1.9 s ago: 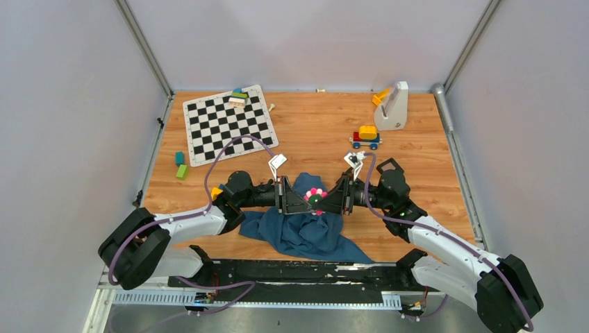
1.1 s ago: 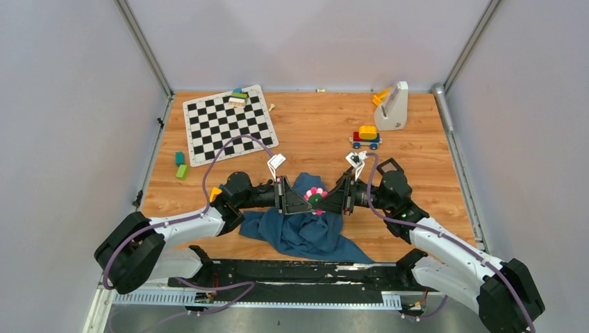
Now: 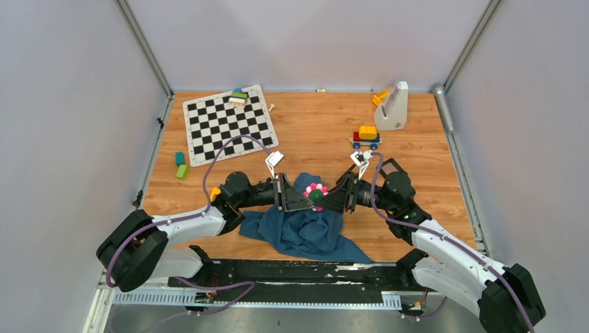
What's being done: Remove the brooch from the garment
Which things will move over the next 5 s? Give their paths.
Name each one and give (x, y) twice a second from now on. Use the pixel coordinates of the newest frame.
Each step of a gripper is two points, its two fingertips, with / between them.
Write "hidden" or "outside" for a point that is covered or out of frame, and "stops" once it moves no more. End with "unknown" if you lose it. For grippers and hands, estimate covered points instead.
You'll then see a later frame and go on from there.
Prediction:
pink flower brooch: (317, 196) (316, 193) (316, 196) (316, 196) (353, 165) (373, 183) (363, 180) (355, 182) (350, 180) stops
robot's left gripper: (316, 204)/(316, 204) (314, 202)/(315, 202) (314, 204)/(314, 204) (315, 204)/(315, 204) (303, 199)/(309, 201) (285, 199)/(294, 202) stops
robot's right gripper: (315, 201)/(316, 198) (316, 203)/(319, 196) (322, 197)/(326, 194) (322, 196)/(322, 196) (362, 167)/(363, 167) (380, 183)/(381, 183) (368, 181)/(369, 181) (357, 180)/(361, 181) (347, 173)/(355, 174) (347, 176)/(355, 177) (348, 180)/(356, 181)

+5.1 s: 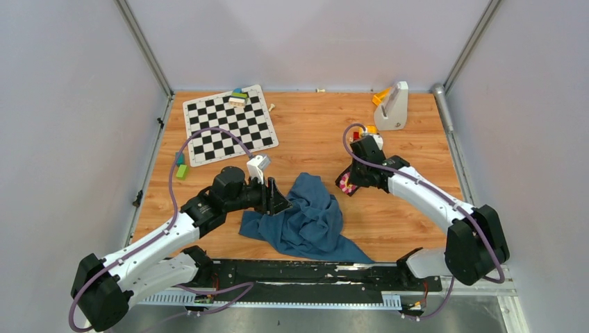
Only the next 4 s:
robot's left gripper: (284, 201)/(292, 204) (284, 201)/(292, 205) (284, 202)/(292, 205) (283, 202)/(292, 206) (283, 203)/(291, 206) (270, 193)/(288, 199) (221, 166)/(248, 169) (189, 168)/(215, 164) (191, 163)/(215, 161)
robot's right gripper: (351, 180)/(354, 181) (354, 183)/(354, 183) (347, 177)/(348, 177) (347, 176)/(347, 176) (347, 180)/(347, 180) (353, 167)/(355, 168) (372, 159)/(397, 167) (397, 163)/(421, 172) (390, 166)/(413, 171)

